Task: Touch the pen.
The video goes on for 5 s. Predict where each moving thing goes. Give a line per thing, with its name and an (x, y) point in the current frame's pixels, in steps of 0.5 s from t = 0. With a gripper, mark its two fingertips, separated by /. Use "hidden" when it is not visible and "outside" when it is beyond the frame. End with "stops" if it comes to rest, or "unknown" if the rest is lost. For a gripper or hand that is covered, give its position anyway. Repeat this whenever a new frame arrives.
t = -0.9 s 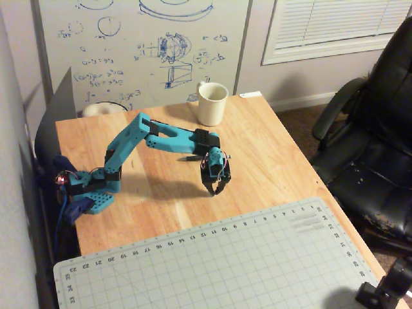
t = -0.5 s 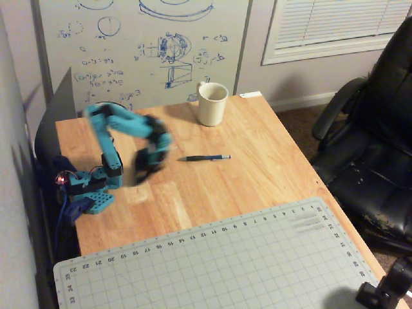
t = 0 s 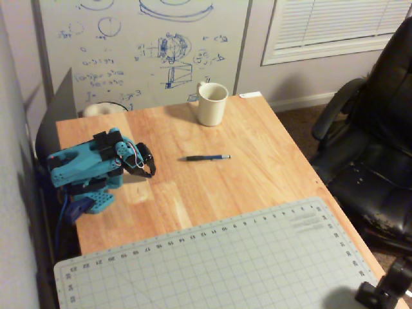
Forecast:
gripper: (151, 177)/(154, 175) (151, 177)/(154, 175) (151, 177)/(154, 175) (151, 177)/(154, 175) (151, 177)/(154, 175) (151, 177)/(154, 175) (151, 176)/(153, 174) (158, 162)/(160, 160) (172, 150)/(174, 148) (184, 145)/(187, 143) (192, 149)/(194, 147)

